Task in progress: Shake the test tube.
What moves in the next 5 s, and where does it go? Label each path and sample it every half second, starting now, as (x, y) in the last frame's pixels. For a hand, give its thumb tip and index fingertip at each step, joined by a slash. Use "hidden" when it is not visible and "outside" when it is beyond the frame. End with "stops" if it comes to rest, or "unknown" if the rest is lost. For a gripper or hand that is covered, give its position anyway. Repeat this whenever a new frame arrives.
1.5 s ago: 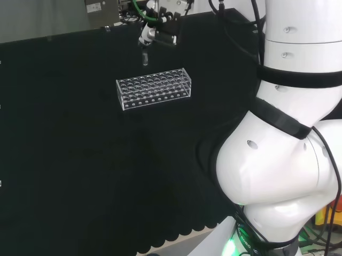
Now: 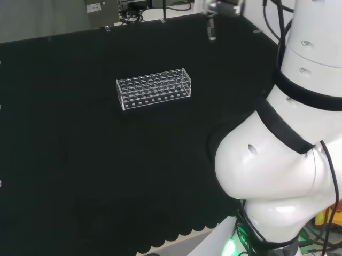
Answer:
clear test tube: (211, 27) (249, 26) (221, 31) (177, 35) (187, 34) (196, 34) (206, 33) (218, 33) (230, 34) (220, 35) (205, 37)
robot hand: (212, 15)/(206, 14) (248, 14)/(242, 13) (222, 19)/(215, 17) (178, 23)/(172, 21) (187, 23)/(181, 21) (197, 22)/(190, 20) (206, 22)/(200, 20) (218, 22)/(212, 21) (230, 23)/(224, 21) (220, 24)/(214, 22) (205, 26)/(199, 24)

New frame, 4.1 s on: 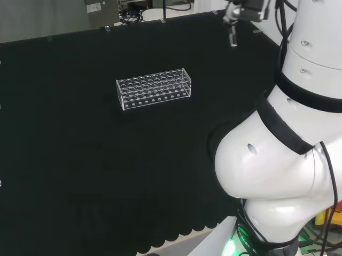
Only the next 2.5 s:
clear test tube: (232, 34) (217, 36) (202, 38) (186, 40) (225, 36) (256, 33)
robot hand: (232, 23)/(227, 21) (217, 25)/(211, 23) (202, 26)/(196, 25) (186, 28)/(180, 27) (224, 24)/(219, 22) (255, 20)/(250, 18)

